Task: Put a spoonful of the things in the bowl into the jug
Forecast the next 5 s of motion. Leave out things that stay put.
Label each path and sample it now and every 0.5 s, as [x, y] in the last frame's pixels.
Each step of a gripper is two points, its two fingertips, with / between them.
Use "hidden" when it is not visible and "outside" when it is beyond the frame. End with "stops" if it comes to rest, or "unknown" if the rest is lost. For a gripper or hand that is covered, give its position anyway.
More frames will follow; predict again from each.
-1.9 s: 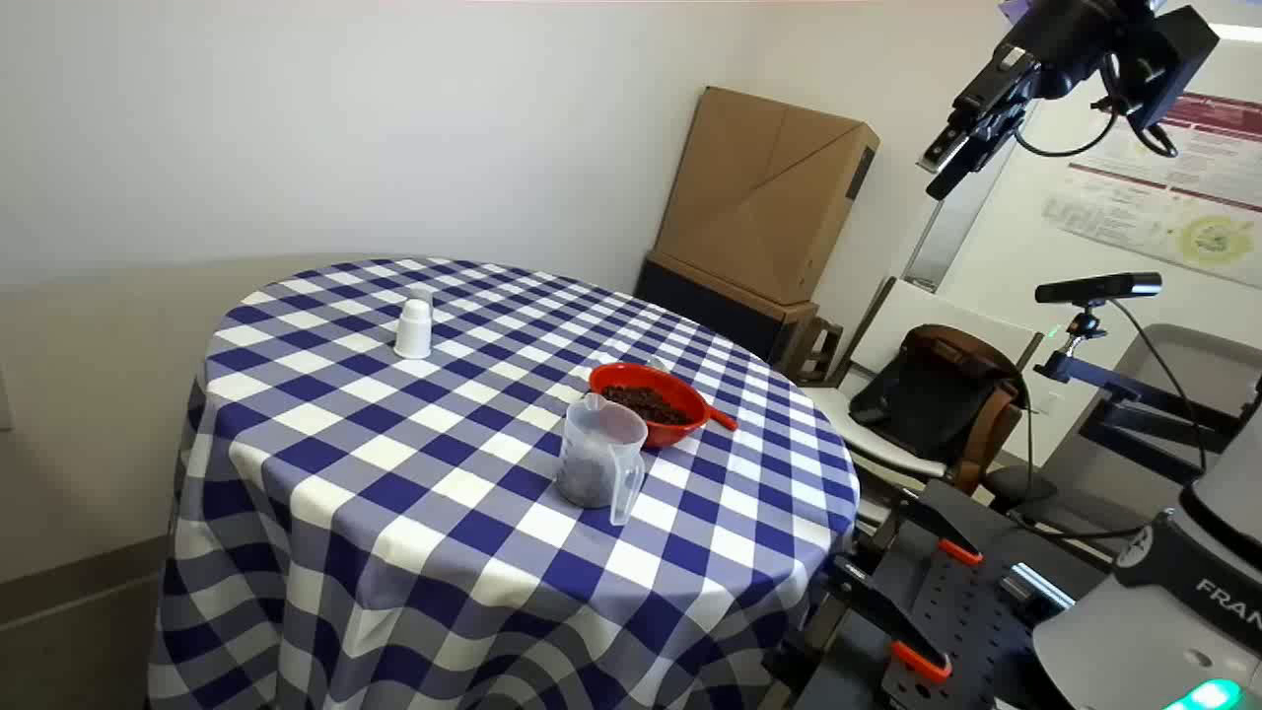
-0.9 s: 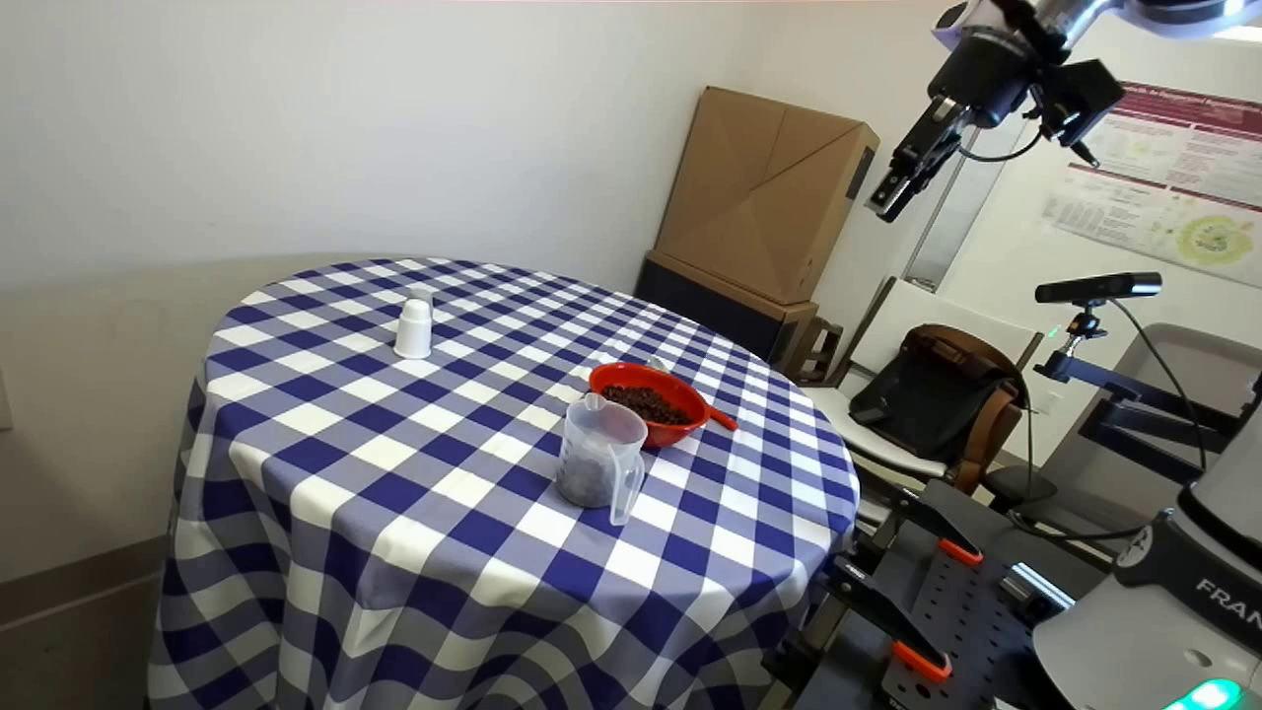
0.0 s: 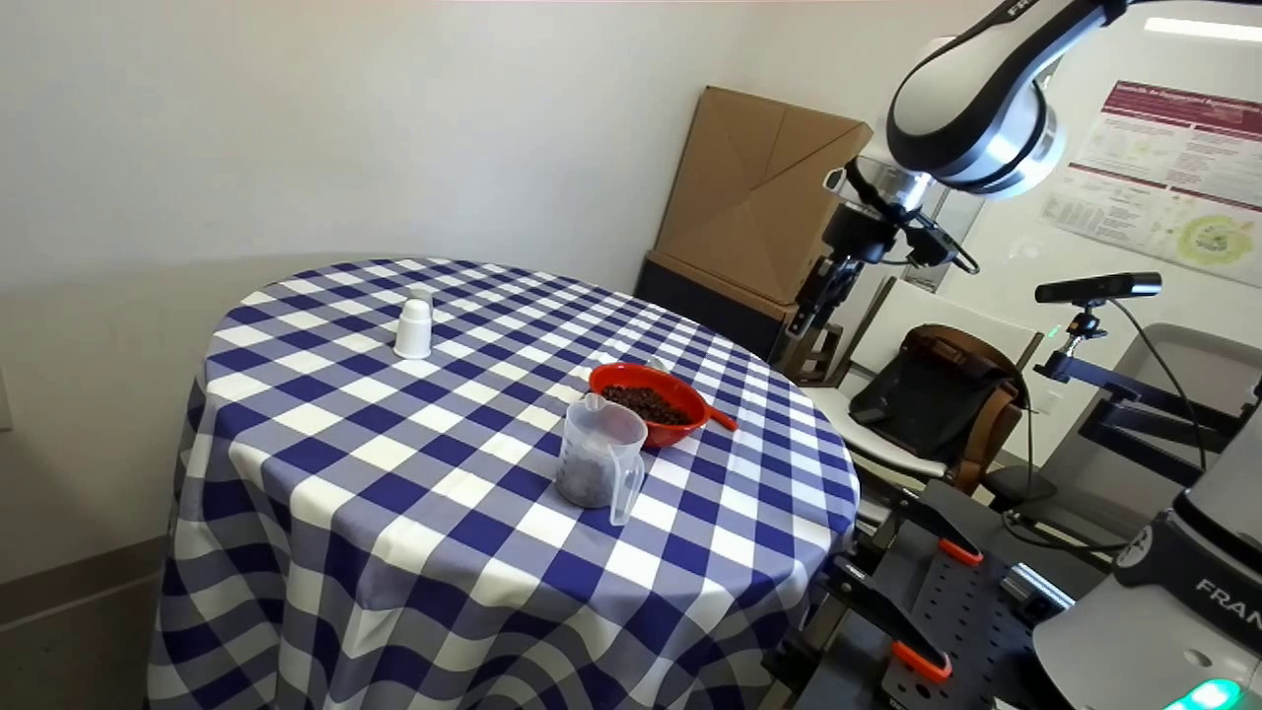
metal spoon with red handle: [690, 392] [690, 392] [690, 392] [690, 392] [690, 392] [690, 392] [684, 386] [658, 337] [641, 302] [642, 303] [659, 314]
gripper: [811, 326]/[791, 336] [762, 353]/[738, 365] [750, 377]/[724, 390] [749, 397]/[721, 411] [744, 413]/[723, 423] [737, 423]/[730, 426] [728, 420]/[722, 423] [706, 364]/[700, 367] [692, 322]/[690, 326] [688, 313]/[691, 318] [705, 311]/[714, 316]

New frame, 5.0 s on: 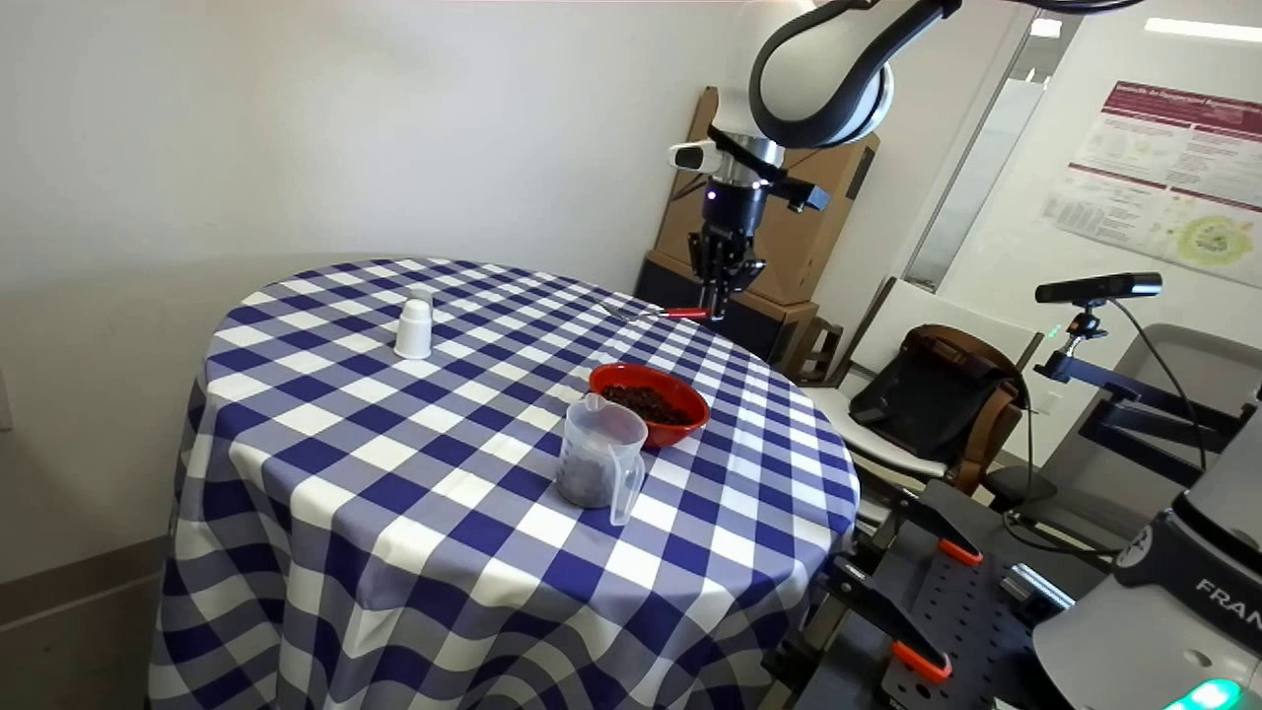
metal spoon with red handle: [659, 314] [686, 321] [682, 316] [662, 307] [642, 298] [624, 290] [637, 297] [657, 309] [678, 327] [688, 344] [685, 348]
gripper: [705, 311]/[714, 316] [717, 297]/[728, 303] [698, 277]/[709, 284] [669, 227]/[680, 235] [636, 208]/[646, 217] [633, 227]/[644, 234] [648, 234]/[658, 241] [666, 240]/[676, 247] [692, 261]/[702, 266] [707, 280]/[717, 287] [709, 286]/[718, 293]

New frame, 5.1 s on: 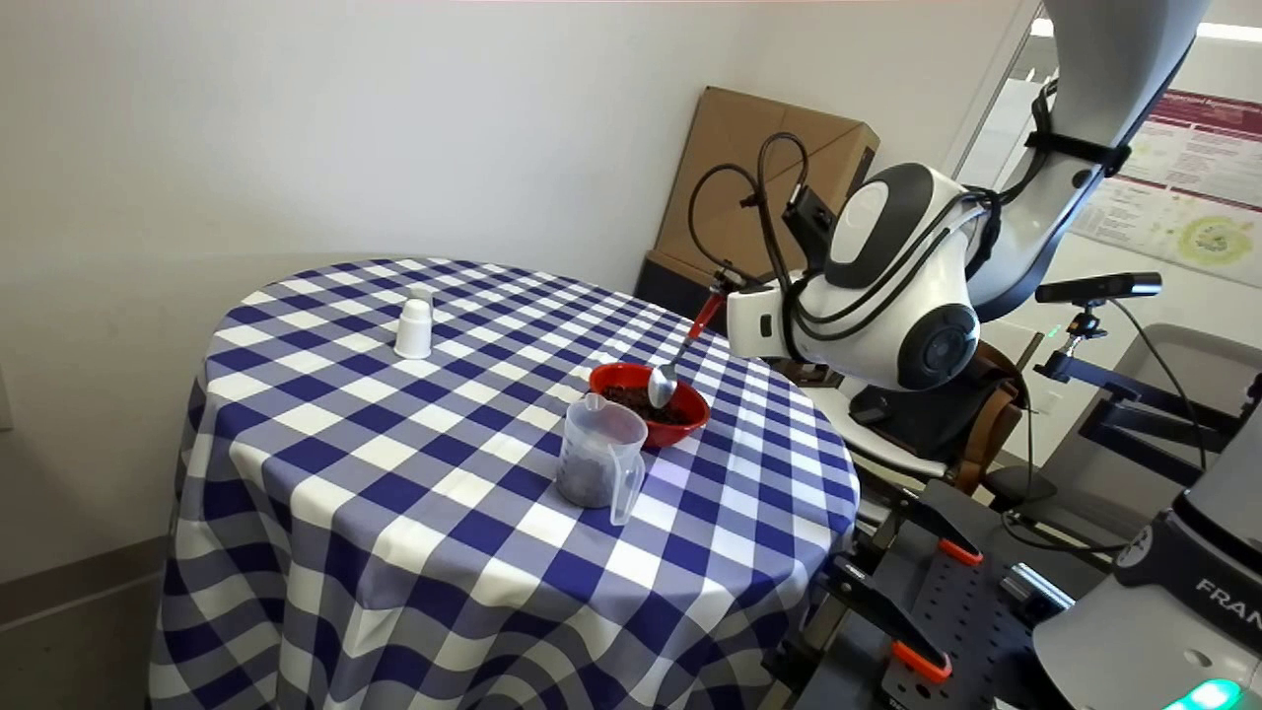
metal spoon with red handle: [684, 347] [680, 350] [704, 361] [726, 368] [734, 378] [735, 388] [735, 395] [733, 398] [729, 402] [722, 404] [715, 407]
red bowl: [649, 404] [650, 404] [661, 400] [686, 396] [697, 394] [701, 393] [703, 393] [700, 396] [696, 399] stops
spoonful of dark beans: [647, 406] [648, 406] [659, 402] [684, 396] [694, 394] [698, 393] [699, 393] [696, 396] [691, 399] [683, 401] [676, 403]
gripper: [710, 285]/[718, 293] [707, 286]/[716, 294] [730, 304]/[737, 311] [761, 316]/[769, 324] [770, 335]/[777, 344] [781, 346]/[787, 356] [779, 361]/[785, 371] [776, 367]/[783, 377] [774, 374]/[780, 384] [770, 383]/[776, 393] [765, 387]/[770, 397]

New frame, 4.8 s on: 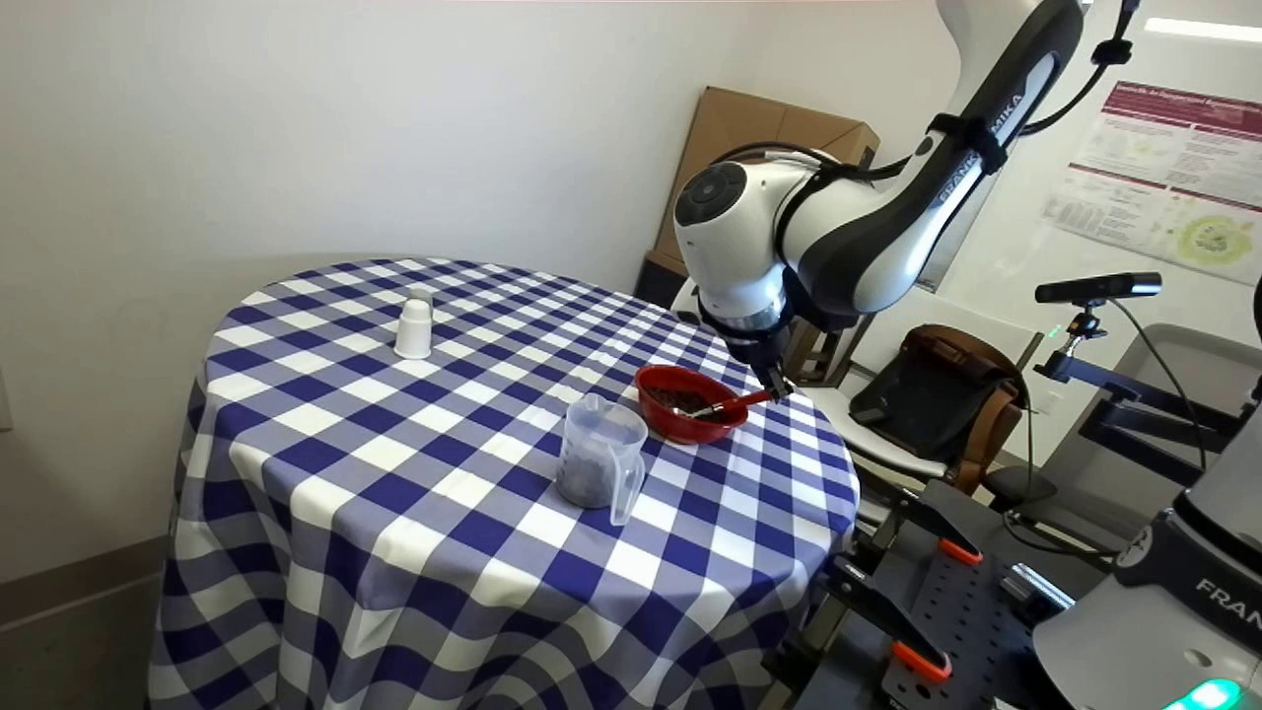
metal spoon with red handle: [718, 406] [712, 408] [706, 409] [703, 408] [702, 401] [703, 394] [720, 382] [736, 378] stops
spoonful of dark beans: [678, 402] [673, 404] [668, 404] [662, 403] [659, 397] [660, 390] [674, 378] [688, 372] stops
gripper: [768, 386]/[773, 396] [762, 389]/[766, 398] [764, 396]/[767, 405] [764, 396]/[767, 405] [768, 393]/[771, 401] [769, 389]/[771, 396] [781, 378]/[784, 385] [799, 373]/[802, 380] [812, 372]/[816, 379] stops

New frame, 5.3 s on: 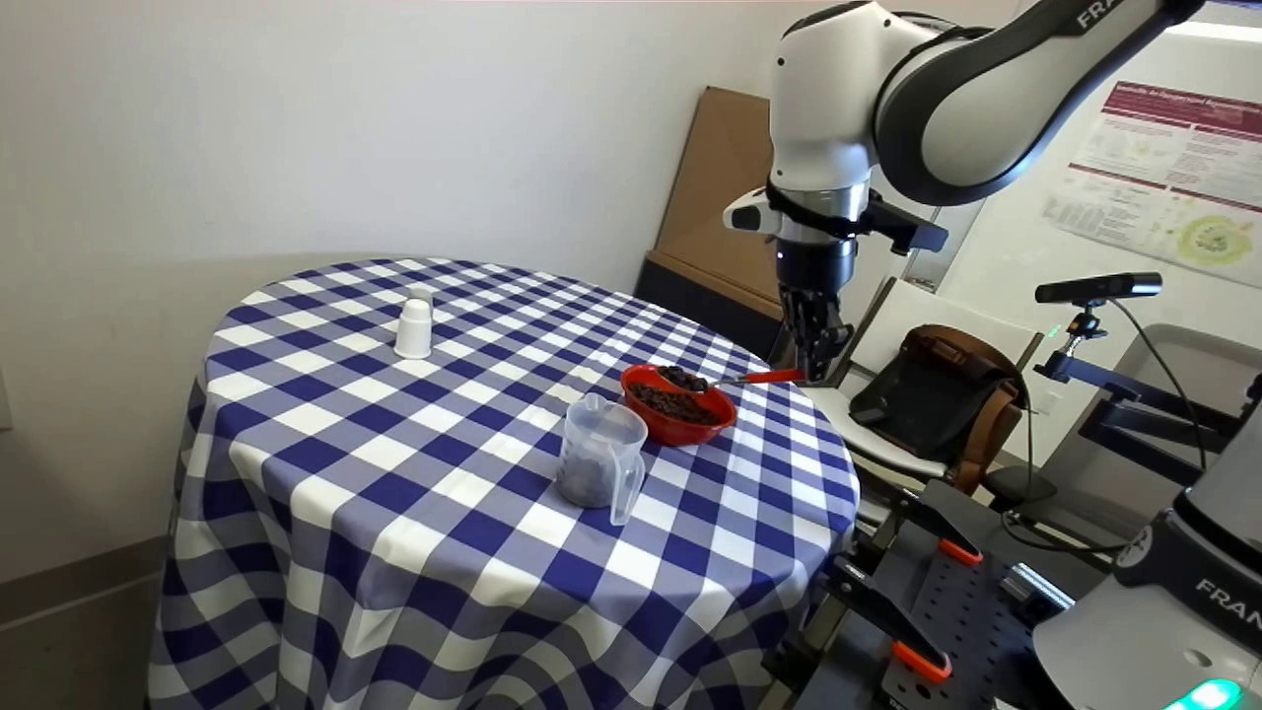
metal spoon with red handle: [734, 379] [719, 383] [706, 387] [698, 391] [690, 400] [678, 409] [667, 403] [660, 395] [653, 387] [649, 380] [644, 375]
spoonful of dark beans: [682, 379] [664, 385] [649, 389] [639, 393] [631, 402] [618, 413] [611, 409] [605, 403] [599, 396] [595, 395] [593, 408]
gripper: [801, 369]/[808, 377] [785, 370]/[793, 379] [773, 370]/[781, 380] [768, 374]/[776, 384] [764, 384]/[772, 394] [751, 392]/[759, 403] [740, 383]/[748, 394] [731, 368]/[738, 380] [722, 360]/[729, 372] [716, 354]/[722, 367] [711, 346]/[717, 360]

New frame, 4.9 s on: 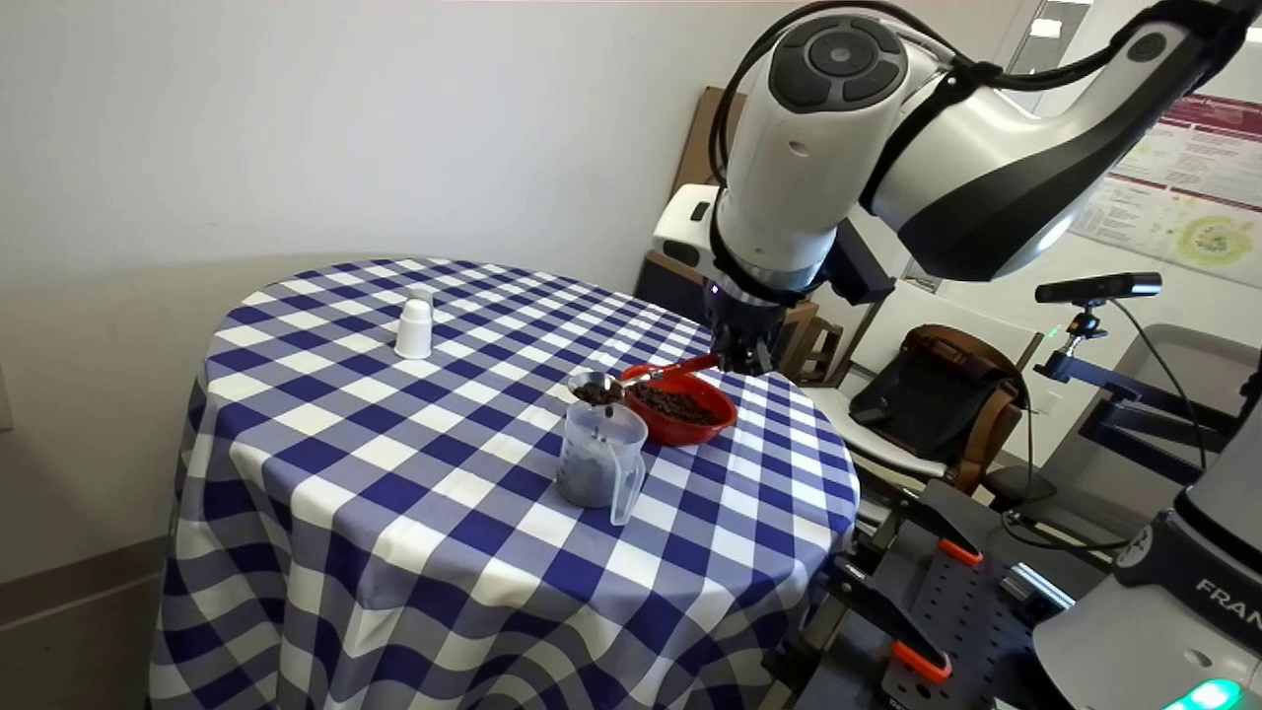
metal spoon with red handle: [645, 377] [639, 362] [637, 352] [634, 342] [646, 347] [654, 334] [682, 268] [720, 301] [738, 361] [745, 402] [747, 418]
spoonful of dark beans: [594, 398] [586, 467] stops
gripper: [713, 349]/[719, 363] [703, 334]/[709, 348] [695, 322]/[700, 337] [689, 311]/[695, 326] [698, 315]/[703, 329] [719, 324]/[723, 338] [739, 278]/[737, 288] [785, 309]/[780, 316] [790, 390]/[784, 394] [801, 427]/[795, 430] [796, 441]/[784, 449]

